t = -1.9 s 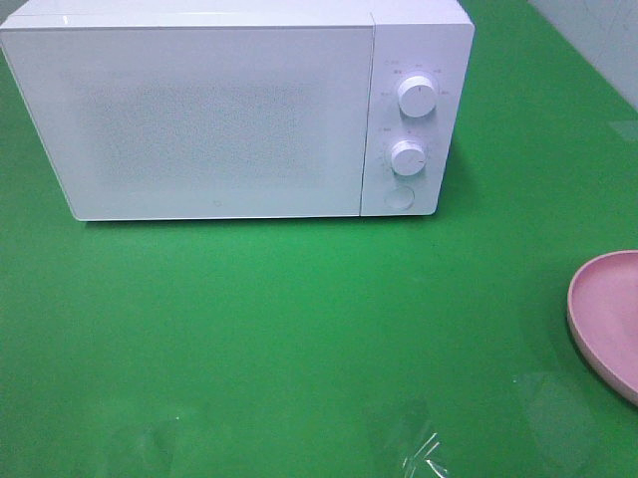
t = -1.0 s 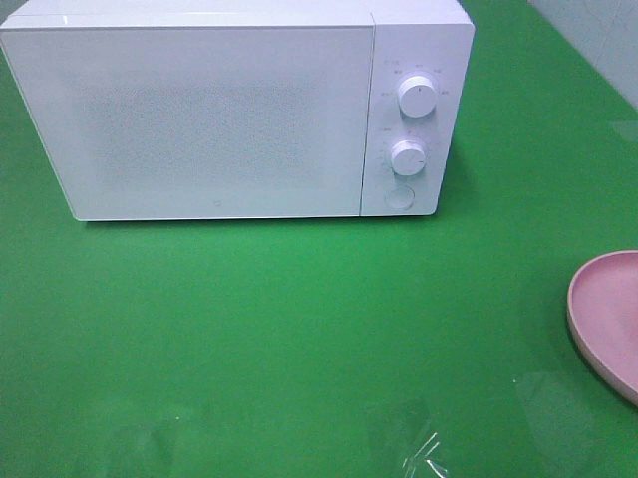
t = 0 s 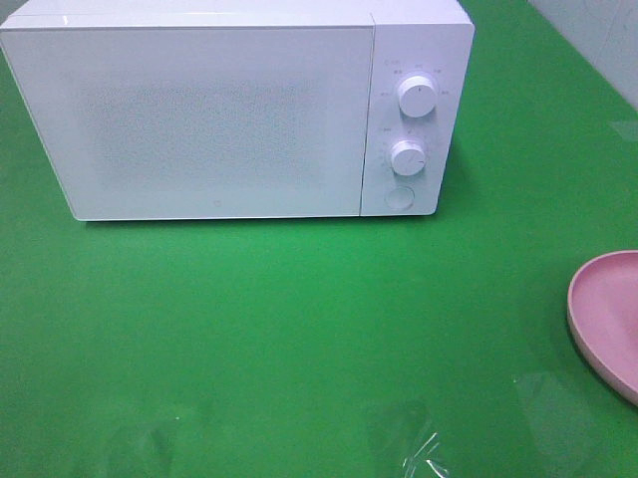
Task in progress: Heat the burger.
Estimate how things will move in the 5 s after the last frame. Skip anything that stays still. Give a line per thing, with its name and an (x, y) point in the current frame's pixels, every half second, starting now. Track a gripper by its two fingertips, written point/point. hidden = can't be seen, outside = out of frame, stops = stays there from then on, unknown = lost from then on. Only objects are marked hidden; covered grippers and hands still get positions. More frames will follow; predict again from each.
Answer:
black robot gripper: outside outside outside (578, 100)/(582, 98) (523, 132)/(527, 130) (468, 163)/(472, 161) (440, 193)/(445, 192) (441, 199)/(445, 202) (459, 205)/(462, 210) (452, 220)/(454, 226) (427, 213)/(428, 219)

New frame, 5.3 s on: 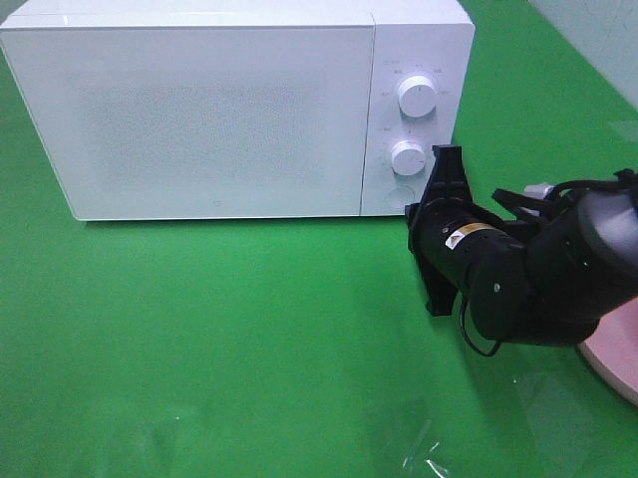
white microwave door: (202, 123) (202, 123) (202, 123) (202, 123) (202, 123) (201, 126) (169, 163) (120, 215) (80, 237) stops
black robot gripper: (412, 209)/(412, 215) (402, 199)/(402, 204) (402, 199)/(402, 204) (401, 198)/(401, 203) (399, 196)/(399, 201) (396, 194)/(396, 199) (396, 193)/(396, 198) (400, 193)/(400, 198) (415, 189)/(415, 194) (398, 220)/(400, 225) (423, 250)/(438, 254)

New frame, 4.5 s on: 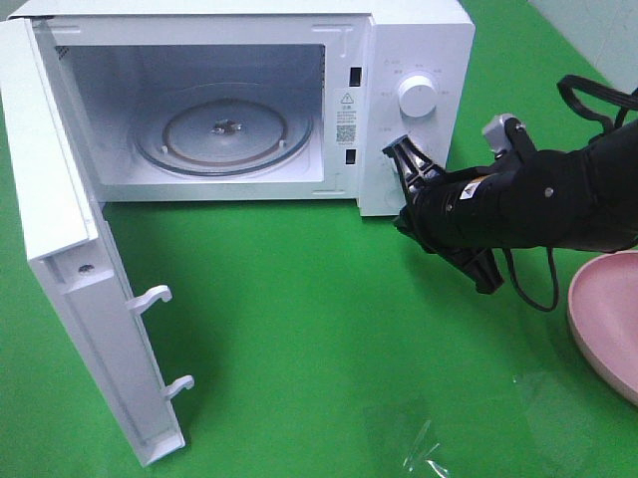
black robot gripper: (398, 220)/(400, 225) (423, 250)/(438, 254) (449, 280)/(476, 284) (496, 314)/(539, 315) (541, 335)/(607, 330) (531, 351)/(622, 335) (536, 355)/(624, 340) (557, 356)/(624, 343) (580, 357)/(622, 347) (603, 358)/(620, 350) (613, 366)/(624, 357)

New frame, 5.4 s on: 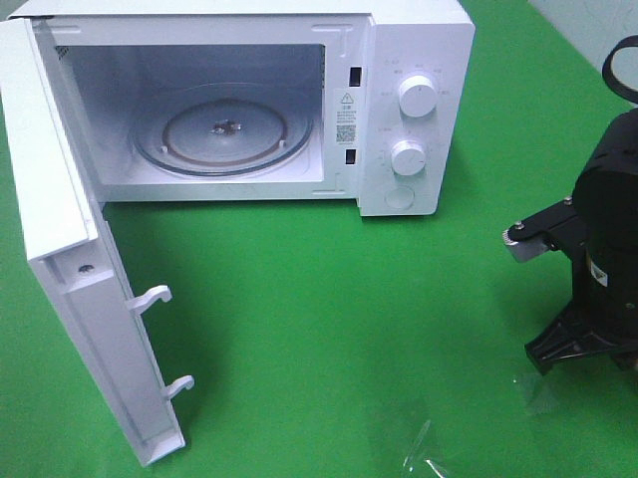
pink plate: hidden hidden hidden (627, 307) (581, 282) (512, 265) (453, 261) (393, 257) (351, 249) (329, 251) (297, 252)
burger: hidden hidden hidden hidden (587, 240) (509, 217) (438, 213) (367, 208) (320, 201) (298, 207) (265, 212)
black robot gripper: (622, 366)/(631, 358) (630, 376)/(636, 366) (626, 371)/(630, 361) (611, 361)/(614, 351) (573, 339)/(575, 329) (530, 317)/(532, 307) (492, 309)/(495, 299) (454, 301)/(457, 290) (424, 289)/(428, 278) (408, 287)/(412, 276) (381, 283)/(385, 272)

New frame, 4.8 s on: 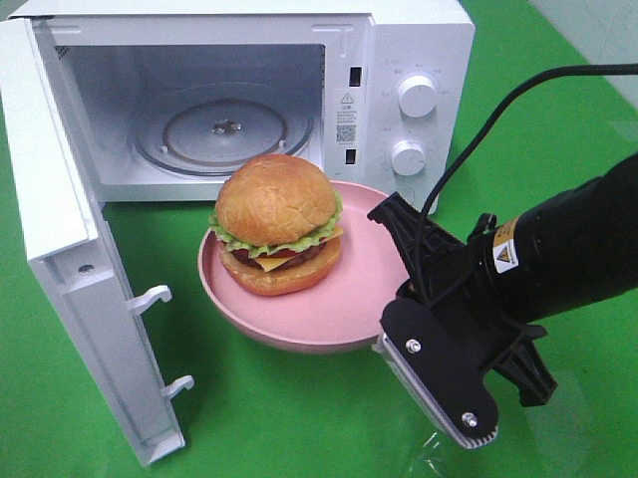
pink plate: (311, 265) (276, 232) (253, 205) (237, 192) (230, 171) (223, 156) (216, 145) (204, 127) (225, 122) stops
burger: (277, 225) (247, 191) (228, 164) (216, 150) (210, 132) (206, 118) (202, 109) (193, 92) (214, 87) (213, 91) (208, 93)
black robot gripper: (398, 298)/(402, 287) (356, 260)/(360, 249) (329, 233)/(333, 222) (305, 218)/(309, 208) (290, 196)/(294, 186) (274, 181)/(278, 171) (260, 169)/(264, 159) (243, 153)/(247, 143) (258, 148)/(262, 138) (259, 152)/(263, 142) (254, 158)/(258, 134)

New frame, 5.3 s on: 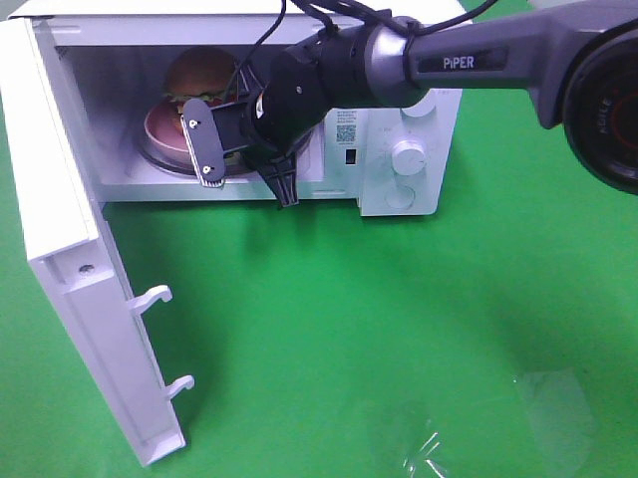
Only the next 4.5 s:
black robot gripper: (250, 162)/(255, 127) (258, 177)/(263, 121) (278, 190)/(281, 130) (292, 208)/(297, 142) (314, 230)/(323, 163) (365, 274)/(374, 227) (453, 306)/(461, 257) outside outside outside

